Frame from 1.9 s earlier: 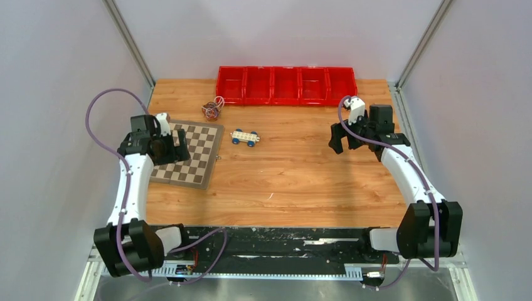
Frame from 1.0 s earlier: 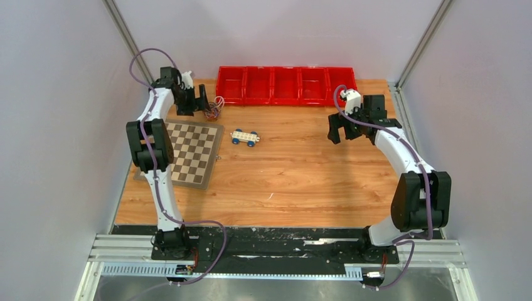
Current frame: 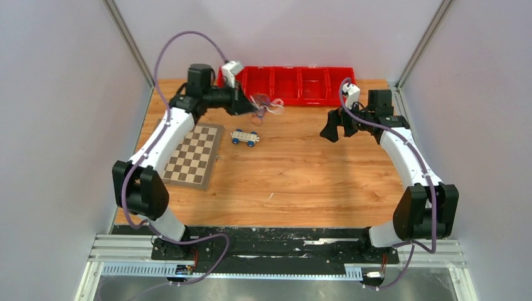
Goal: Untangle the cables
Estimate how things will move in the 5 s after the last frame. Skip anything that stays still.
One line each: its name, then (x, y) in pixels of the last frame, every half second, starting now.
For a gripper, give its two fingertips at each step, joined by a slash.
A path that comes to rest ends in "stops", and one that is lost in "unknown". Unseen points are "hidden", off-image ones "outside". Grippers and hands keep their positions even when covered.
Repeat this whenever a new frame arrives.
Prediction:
tangled cable bundle: (263, 106) (284, 159) (290, 173) (290, 173) (290, 173) (290, 173) (290, 173) (290, 173) (299, 167) (308, 161) (313, 157)
thin pink cable: (263, 106) (283, 158) (288, 172) (288, 172) (288, 172) (288, 171) (287, 171) (287, 170) (281, 165) (275, 160) (263, 155)
thin orange cable: (263, 106) (284, 158) (290, 172) (290, 172) (290, 172) (290, 172) (290, 172) (290, 172) (302, 166) (314, 161) (326, 157)
thin dark brown cable: (263, 106) (284, 157) (290, 171) (290, 171) (290, 171) (290, 171) (290, 171) (290, 171) (299, 165) (308, 160) (313, 156)
robot's left gripper: (255, 109)/(255, 109) (264, 154)/(271, 154) (272, 167)/(278, 168) (278, 170)/(281, 171) (277, 170)/(279, 170) (271, 166)/(275, 167) (274, 164)/(277, 165) (274, 161)/(278, 163) (276, 166)/(277, 166) (256, 160)/(256, 160) (201, 150)/(201, 150)
robot's right gripper: (320, 134)/(337, 124) (319, 158)/(332, 150) (305, 170)/(314, 165) (298, 170)/(304, 167) (299, 176)/(303, 174) (302, 175)/(302, 174) (302, 173)/(303, 173) (302, 173)/(303, 172) (303, 172)/(303, 172) (322, 164)/(322, 163) (372, 160)/(372, 160)

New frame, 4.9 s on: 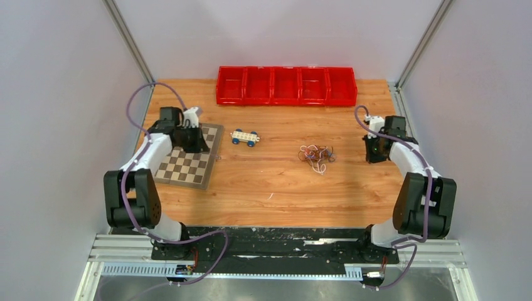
tangled cable bundle: (316, 156) (295, 163) (279, 168) (299, 164) (312, 164) stops
thin pink cable: (263, 155) hidden hidden hidden hidden hidden hidden hidden (228, 63) (232, 83) (233, 86)
thin orange cable: (326, 156) (329, 160) (337, 162) (366, 154) (365, 157) (344, 158) stops
thin dark brown cable: (316, 155) (295, 161) (279, 166) (300, 163) (313, 162) stops
robot's left gripper: (210, 151)/(210, 151) (167, 154)/(167, 154) (141, 156)/(141, 156) (124, 161)/(124, 161) (133, 139)/(133, 139) (162, 55)/(162, 55) (188, 27)/(188, 27) (195, 24)/(195, 24) (216, 30)/(216, 30) (217, 70)/(217, 70) (231, 86)/(231, 86)
robot's right gripper: (365, 159)/(366, 159) (395, 165)/(395, 165) (423, 156)/(424, 156) (452, 140)/(452, 140) (431, 140)/(432, 140) (371, 138)/(372, 137) (362, 141)/(363, 141) (360, 144)/(361, 144) stops

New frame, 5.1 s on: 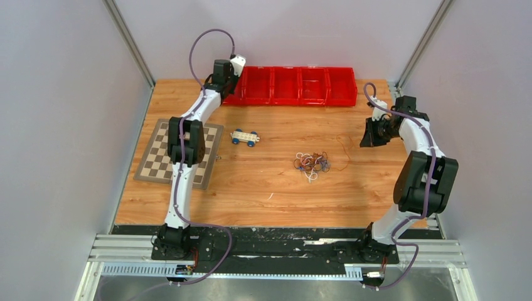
tangled cable bundle: (312, 164) (311, 164) (307, 165) (305, 166) (303, 166) (286, 155) (264, 141) (232, 133) (212, 140) (190, 140) (193, 147)
thin orange cable: (341, 158) (325, 160) (311, 163) (316, 165) (320, 167) (320, 163) (320, 157) hidden hidden hidden (365, 179)
thin dark brown cable: (313, 162) (311, 162) (307, 163) (304, 163) (301, 164) (282, 150) (258, 133) (213, 118) (185, 123) (162, 130) (182, 133)
robot's left gripper: (228, 83)/(231, 85) (209, 53)/(227, 60) (245, 135)/(254, 142) (275, 155)/(280, 159) (295, 147)/(299, 151) (299, 159)/(301, 161) (280, 139)/(280, 139) (188, 104)/(188, 104) (145, 104)/(145, 104) (130, 119)/(130, 119) (172, 120)/(172, 120)
robot's right gripper: (360, 145)/(361, 145) (349, 152)/(349, 152) (313, 164)/(313, 164) (330, 166)/(330, 166) (336, 166)/(337, 166) (341, 165)/(341, 165) (357, 165)/(358, 165) (403, 167)/(404, 167) (420, 167)/(421, 167) (433, 168)/(433, 167) (398, 146)/(398, 145)

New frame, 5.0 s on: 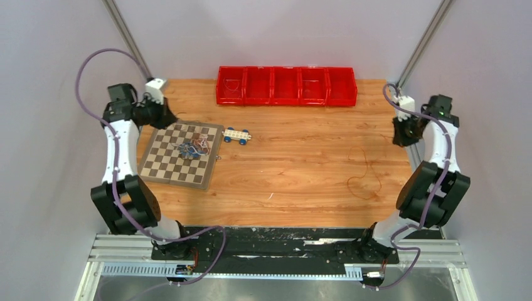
tangled cable bundle: (194, 147) (238, 159) (240, 165) stops
thin orange cable: (365, 179) (342, 167) (340, 168) (339, 167) (339, 158) (331, 119) (326, 91) (334, 80) (335, 82) (336, 84) hidden
thin dark brown cable: (184, 133) (227, 143) (230, 150) (230, 150) (230, 150) (230, 150) (230, 150) (231, 150) (231, 150) (231, 150) (235, 150)
robot's left gripper: (177, 119)/(177, 119) (218, 124)/(218, 124) (220, 132)/(220, 132) (221, 132)/(221, 132) (220, 131)/(220, 131) (220, 131)/(220, 131) (219, 130)/(219, 130) (221, 130)/(221, 130) (221, 126)/(221, 126) (221, 125)/(221, 125) (225, 127)/(225, 127)
robot's right gripper: (393, 142)/(394, 142) (361, 154)/(361, 154) (354, 166)/(370, 158) (347, 166)/(360, 152) (349, 156)/(349, 155) (341, 123)/(341, 122) (337, 76)/(338, 76) (345, 73)/(346, 73) (353, 80)/(353, 80) (354, 72)/(355, 71) (337, 85)/(348, 82)

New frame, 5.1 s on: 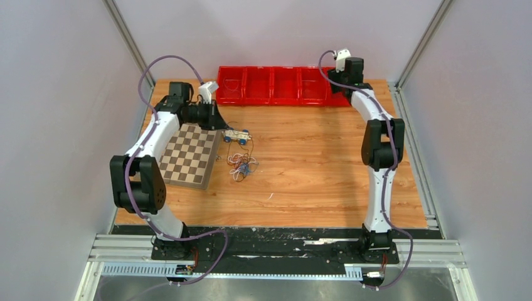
tangled cable bundle: (242, 165) (253, 162) (261, 151) (262, 151) (276, 148) (295, 144) (311, 144) (314, 147) (317, 150) stops
thin dark brown cable: (236, 150) (262, 139) (253, 145) (253, 145) (248, 142) (238, 143) (233, 149) (237, 151) (241, 153) (243, 150) (243, 144)
robot's left gripper: (230, 128)/(230, 128) (264, 119)/(264, 119) (239, 141)/(239, 141) (238, 139)/(238, 139) (213, 137)/(213, 137) (191, 143)/(191, 143) (187, 152)/(187, 152) (167, 153)/(167, 153) (175, 143)/(178, 143) (221, 143)/(228, 151) (231, 150)/(233, 155)
robot's right gripper: (336, 85)/(351, 80) (324, 110)/(341, 100) (289, 139)/(299, 132) (268, 148)/(276, 141) (290, 145)/(290, 145) (314, 134)/(314, 133) (329, 142)/(330, 142) (354, 148)/(356, 147) (340, 149)/(350, 142) (330, 150)/(340, 143) (330, 150)/(340, 143)

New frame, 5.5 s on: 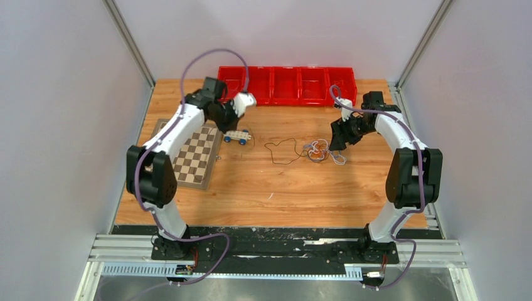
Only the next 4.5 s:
thin dark brown cable: (243, 137) (247, 76) (253, 40) (257, 48) (255, 70) (260, 49) (262, 35) (262, 47) (258, 80) (258, 88)
robot's left gripper: (235, 130)/(235, 130) (231, 45)/(231, 45) (245, 29)/(245, 29) (252, 39)/(252, 39) (254, 59)/(254, 59) (258, 31)/(258, 31) (255, 22)/(255, 22) (255, 38)/(255, 38) (248, 79)/(248, 79) (248, 80)/(248, 80)

